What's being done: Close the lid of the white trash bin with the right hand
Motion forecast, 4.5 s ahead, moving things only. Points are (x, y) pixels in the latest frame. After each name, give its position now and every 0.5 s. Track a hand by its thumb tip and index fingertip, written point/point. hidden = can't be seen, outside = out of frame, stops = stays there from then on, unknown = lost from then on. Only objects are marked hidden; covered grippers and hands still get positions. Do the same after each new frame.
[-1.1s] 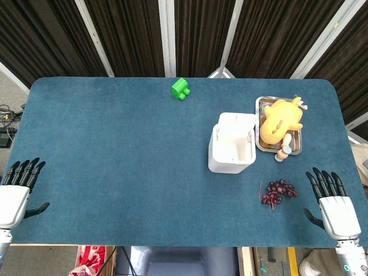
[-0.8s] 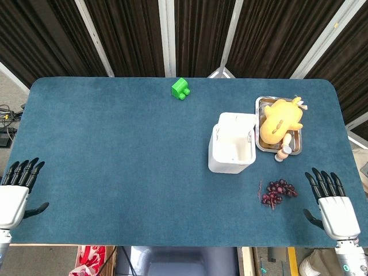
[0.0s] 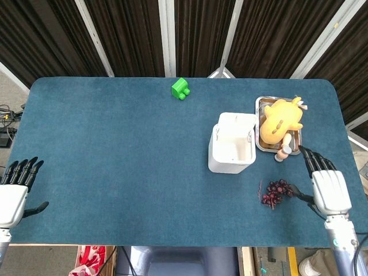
white trash bin lid: (236, 125) (236, 125) (236, 125) (236, 125) (235, 129) (234, 135) (234, 142) stops
right robot hand: (289, 185)/(300, 146) (284, 150)/(284, 119) (265, 129)/(260, 104) (250, 134)/(248, 110) (245, 142)/(241, 121) (241, 155)/(234, 136) (238, 170)/(229, 151) (240, 173)/(232, 151) (242, 171)/(234, 149) (244, 174)/(236, 152)

